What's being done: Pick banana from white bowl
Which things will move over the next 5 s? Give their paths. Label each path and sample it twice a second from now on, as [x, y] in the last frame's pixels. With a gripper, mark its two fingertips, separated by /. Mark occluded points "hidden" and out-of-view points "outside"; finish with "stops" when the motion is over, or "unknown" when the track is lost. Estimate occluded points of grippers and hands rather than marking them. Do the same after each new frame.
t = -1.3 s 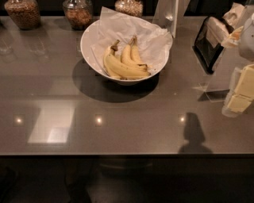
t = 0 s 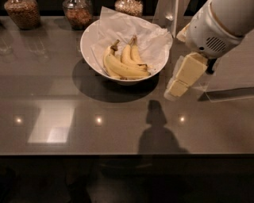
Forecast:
robot gripper: [170, 99]/[174, 87] [152, 91]/[156, 79] [136, 84]/[140, 73] [121, 77]/[126, 65] [114, 67]/[121, 54] [113, 69]/[120, 55] [113, 71]/[121, 57] [114, 73]/[122, 59] [116, 76]/[123, 63] [117, 74]/[123, 63] [117, 73]/[122, 64]

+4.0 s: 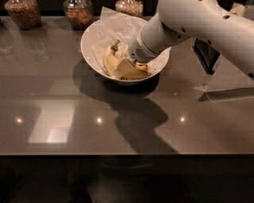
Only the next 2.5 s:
yellow banana: [122, 69] [123, 68] [123, 67] [123, 66] [122, 63] [121, 60]
robot gripper: [116, 76]/[123, 63] [117, 74]/[123, 63] [117, 73]/[122, 64] [118, 71]/[122, 63] [117, 69]/[122, 60] [117, 67]/[122, 58]

